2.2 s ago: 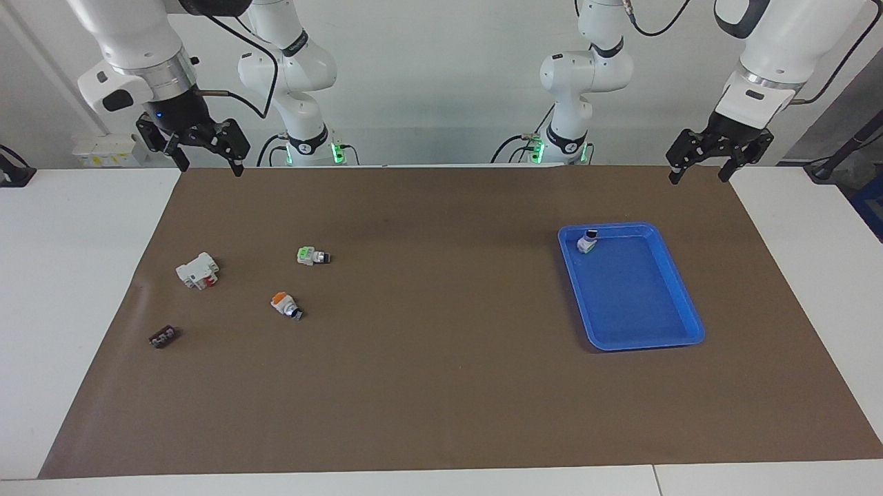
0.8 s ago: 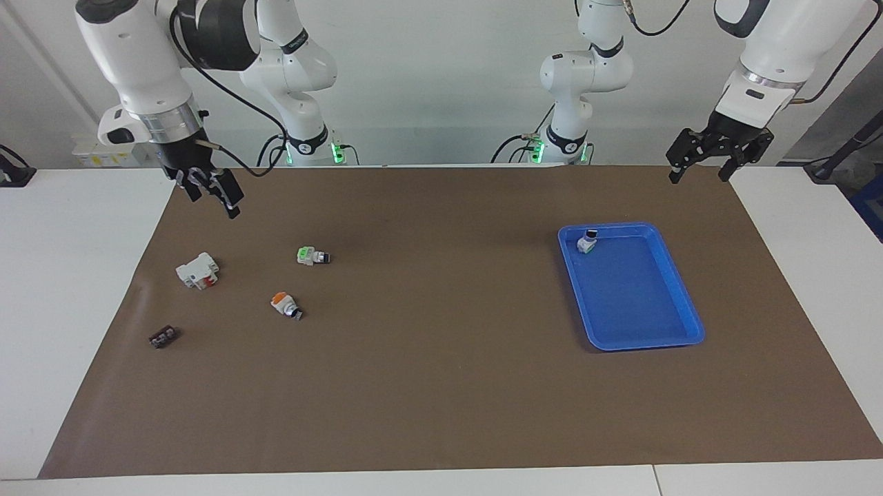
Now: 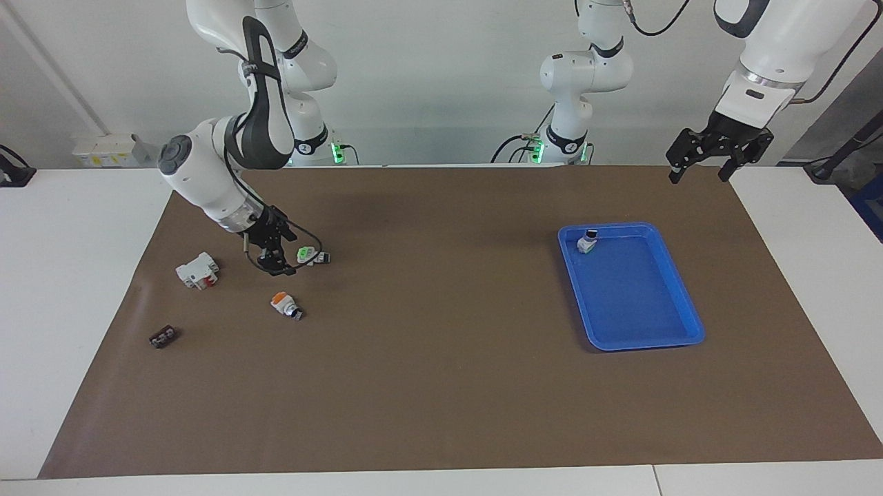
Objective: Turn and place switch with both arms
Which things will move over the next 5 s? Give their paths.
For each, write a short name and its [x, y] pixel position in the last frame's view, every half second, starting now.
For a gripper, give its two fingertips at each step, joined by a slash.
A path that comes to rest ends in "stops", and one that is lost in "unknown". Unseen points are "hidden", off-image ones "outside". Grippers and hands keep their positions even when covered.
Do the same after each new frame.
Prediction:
green and white switch: [313, 256] [313, 256] [313, 256] [315, 255] [328, 249] [379, 220] [466, 175] [502, 162] [515, 154] stops
robot's left gripper: [676, 180]/[722, 177] [676, 180]/[722, 177] [676, 180]/[722, 177] [676, 180]/[722, 177] [676, 179]/[722, 177] [676, 179]/[722, 177] [676, 179]/[722, 176] [660, 172]/[704, 171] [602, 152]/[637, 157] [566, 140]/[590, 139] [530, 147]/[544, 145]
robot's right gripper: [295, 242]/[294, 273] [312, 243]/[309, 274] [311, 243]/[309, 272] [314, 250]/[315, 265] [337, 243]/[337, 257] [410, 214]/[411, 228] [470, 170]/[471, 185] [509, 161]/[508, 175] [517, 154]/[517, 167] stops

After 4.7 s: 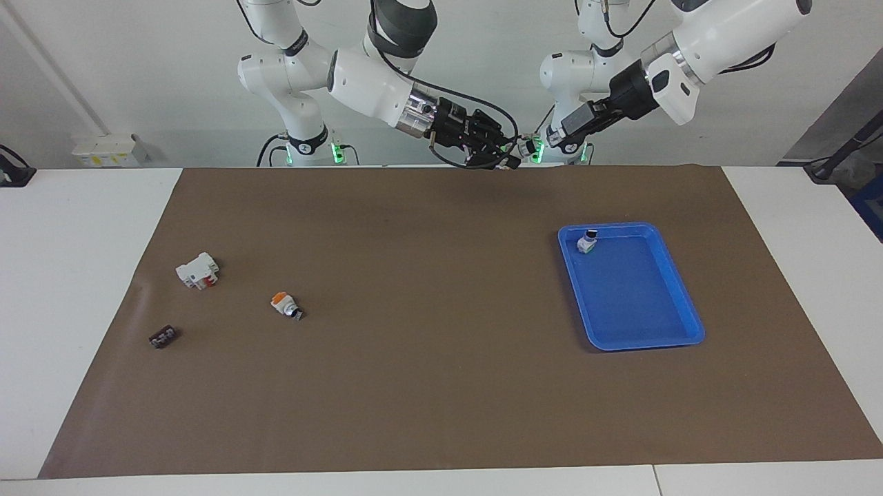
robot's left gripper: [553, 142]/[572, 139] [523, 144]/[536, 142] [525, 144]/[533, 143] [527, 149]/[535, 148] [527, 150]/[535, 149] [528, 149]/[536, 147] [533, 148]/[539, 147] [532, 147]/[537, 147] stops

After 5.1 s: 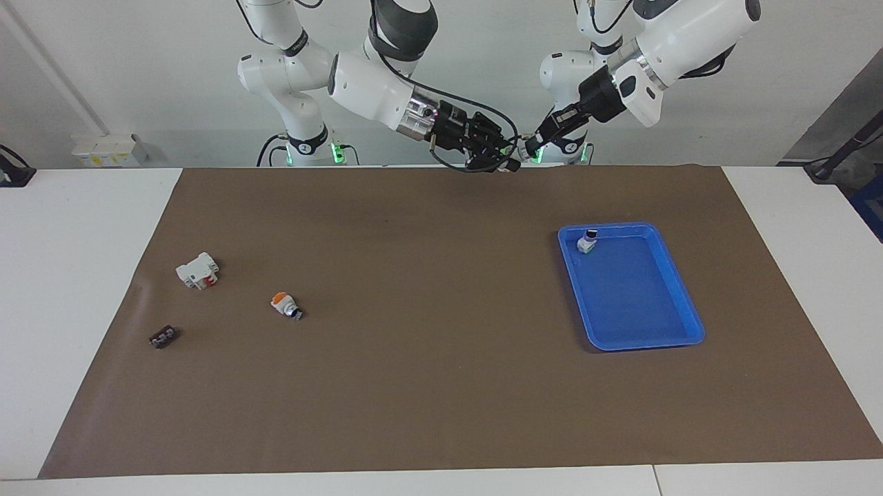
green and white switch: [517, 153] [517, 153] [517, 154] [516, 154] [516, 154] [516, 154] [516, 154] [513, 159] [510, 163] [511, 165] [550, 188]
robot's left gripper: [529, 148]/[531, 147] [529, 149]/[529, 146] [528, 151]/[528, 147] [528, 152]/[528, 148] [529, 152]/[527, 148] [529, 152]/[527, 148] [529, 152]/[528, 148] [529, 152]/[527, 148] [522, 153]/[521, 149] [534, 160]/[533, 156] [565, 184]/[564, 181]
robot's right gripper: [520, 153]/[520, 167] [519, 153]/[519, 167] [518, 154]/[519, 168] [518, 155]/[519, 168] [518, 155]/[519, 168] [518, 155]/[519, 168] [519, 155]/[519, 168] [518, 155]/[519, 168] [511, 140]/[518, 164] [490, 134]/[503, 156] [427, 160]/[455, 168]

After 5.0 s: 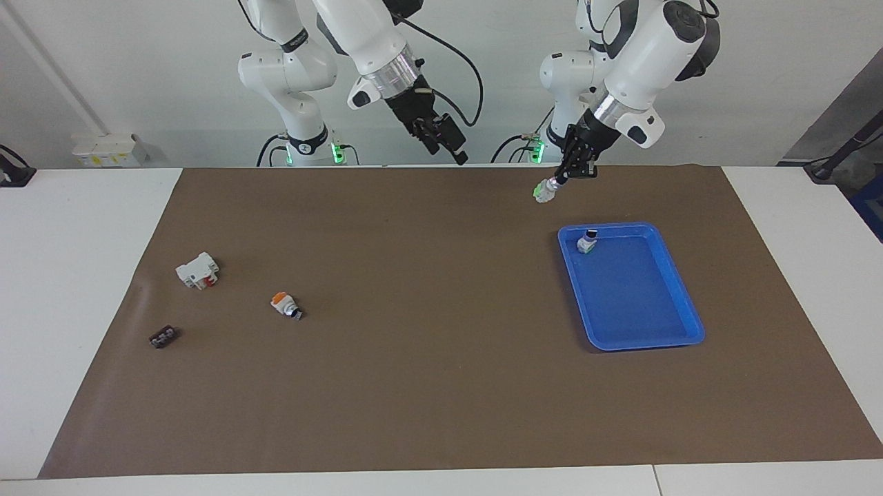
green and white switch: [549, 187] [588, 219] [611, 239] [616, 245] stops
robot's left gripper: [564, 184]/[563, 180] [603, 212]/[602, 209] [623, 234]/[622, 231] [623, 237]/[622, 234] [640, 245]/[635, 225] [652, 242]/[663, 216] [680, 232]/[720, 222] [699, 198]/[751, 193] [673, 149]/[722, 150] [663, 144]/[711, 146] [651, 142]/[699, 144]
robot's right gripper: [428, 159]/[456, 167] [323, 192]/[361, 197] [209, 173]/[256, 180] [194, 174]/[243, 181] [196, 173]/[245, 180] [196, 173]/[245, 180] [196, 173]/[245, 180] [196, 172]/[246, 178] stops

